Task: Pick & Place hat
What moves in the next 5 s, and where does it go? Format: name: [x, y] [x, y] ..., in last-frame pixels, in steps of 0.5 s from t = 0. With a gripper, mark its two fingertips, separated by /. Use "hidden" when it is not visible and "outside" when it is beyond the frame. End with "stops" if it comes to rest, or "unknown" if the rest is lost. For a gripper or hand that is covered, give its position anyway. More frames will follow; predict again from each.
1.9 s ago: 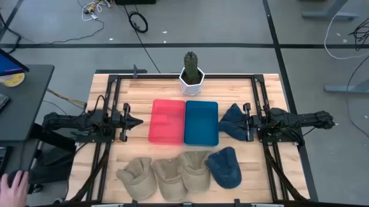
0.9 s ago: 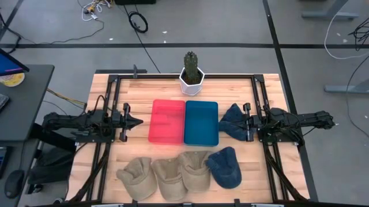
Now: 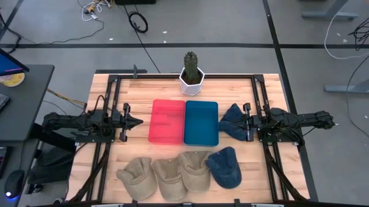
robot's right gripper: [230, 123]/[230, 122] [230, 123]/[230, 122] [260, 110]/[259, 108] [315, 100]/[315, 98] outside [346, 16]/[347, 13] [270, 58]/[270, 56] [234, 102]/[234, 100] [230, 133]/[230, 132] [228, 148]/[228, 146] [229, 159]/[226, 150]

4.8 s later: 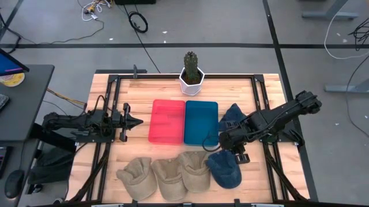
dark blue cap: [224, 167] [224, 167] [225, 167] [229, 167] [231, 160] [215, 144] [204, 122] [200, 122] [200, 125] stops
robot's right gripper: [229, 152]/[228, 146] [230, 175]/[223, 162] [230, 181]/[223, 170] [230, 177]/[228, 173] [237, 170]/[237, 170] [215, 149]/[215, 149] [203, 125]/[203, 125] [200, 129]/[200, 129] [199, 135]/[199, 135] [204, 137]/[203, 133] [209, 129]/[207, 121]

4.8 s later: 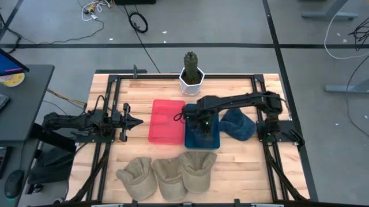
dark blue cap: [237, 124] [237, 124] [237, 124] [237, 124] [238, 122] [225, 112] [214, 113] [205, 115] [201, 117] stops
robot's right gripper: [205, 136]/[204, 129] [217, 125]/[214, 117] [238, 123]/[235, 115] [242, 129]/[239, 123] [241, 125]/[241, 125] [230, 114]/[230, 114] [217, 115]/[217, 115] [208, 115]/[208, 115] [203, 121]/[203, 121] [200, 122]/[200, 122] [201, 123]/[201, 118]

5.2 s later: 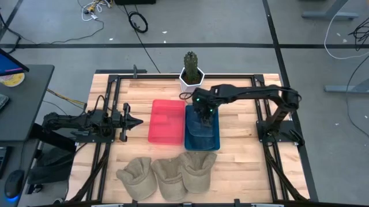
beige cap: [196, 171] [196, 171] [196, 171] [196, 171] [196, 171] [195, 169] [190, 154] [179, 126] [171, 116] [168, 119] [168, 122]
robot's right gripper: [200, 122]/[200, 114] [200, 133]/[201, 124] [203, 159]/[200, 149] [201, 172]/[198, 162] [200, 180]/[197, 170] [201, 178]/[201, 178] [194, 159]/[194, 159] [181, 126]/[181, 126] [174, 120]/[174, 120] [170, 122]/[170, 122] [169, 128]/[169, 128]

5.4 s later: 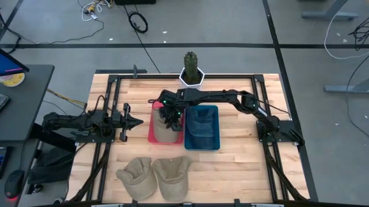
robot's left gripper: [143, 122]/[143, 122] [143, 121]/[143, 122] [143, 122]/[143, 122] [143, 122]/[143, 122] [143, 122]/[143, 122] [143, 122]/[143, 122] [143, 122]/[143, 122] [143, 122]/[143, 122] [141, 120]/[141, 120] [116, 112]/[116, 112] [127, 121]/[127, 121]
robot's right gripper: [167, 128]/[166, 124] [176, 130]/[173, 120] [204, 126]/[199, 114] [214, 112]/[214, 99] [229, 111]/[231, 98] [238, 111]/[240, 98] [230, 114]/[233, 102] [230, 117]/[231, 105] stops

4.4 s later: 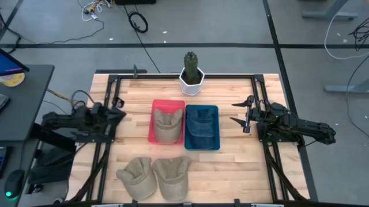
beige cap: [138, 178] [138, 178] [138, 178] [138, 178] [138, 178] [138, 178] [138, 178] [138, 178] [132, 172] [135, 155] [150, 141]
robot's left gripper: [125, 113]/[125, 113] [120, 117]/[120, 118] [142, 142]/[142, 142] [136, 169]/[136, 169] [139, 177]/[139, 179] [138, 175]/[142, 184] [137, 176]/[141, 185] [138, 182]/[140, 187] [134, 183]/[135, 184] [140, 156]/[140, 156] [160, 131]/[160, 131]

